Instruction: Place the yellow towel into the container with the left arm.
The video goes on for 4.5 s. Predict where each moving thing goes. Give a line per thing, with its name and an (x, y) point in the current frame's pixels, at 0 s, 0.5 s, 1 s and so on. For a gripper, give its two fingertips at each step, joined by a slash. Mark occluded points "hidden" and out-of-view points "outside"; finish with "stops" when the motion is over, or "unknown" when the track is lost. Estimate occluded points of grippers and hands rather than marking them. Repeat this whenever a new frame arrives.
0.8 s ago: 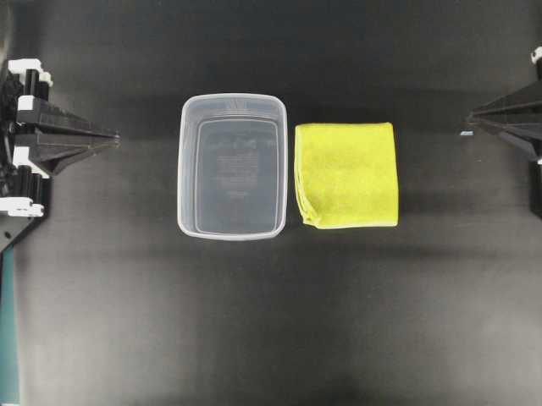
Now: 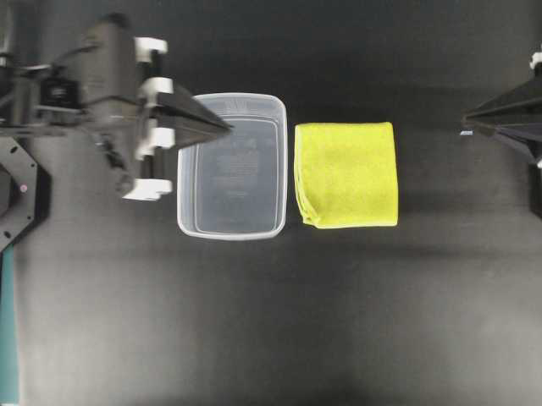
yellow towel: (346, 175) (346, 175) (346, 175) (342, 173) (318, 161) (295, 149) (262, 148) (238, 153) (236, 165) (237, 173)
robot's left gripper: (233, 123)/(233, 129) (304, 116)/(304, 140) (361, 110)/(360, 168) (351, 140)/(350, 190) (351, 167)/(351, 175) (331, 119)/(330, 129) (243, 129)/(242, 140) (235, 133)/(235, 143) (232, 111)/(230, 175) unknown
robot's right gripper: (473, 126)/(471, 105) (493, 151)/(486, 82) (526, 149)/(517, 79) (529, 148)/(519, 77) (530, 147)/(521, 76) (538, 144)/(528, 72) stops

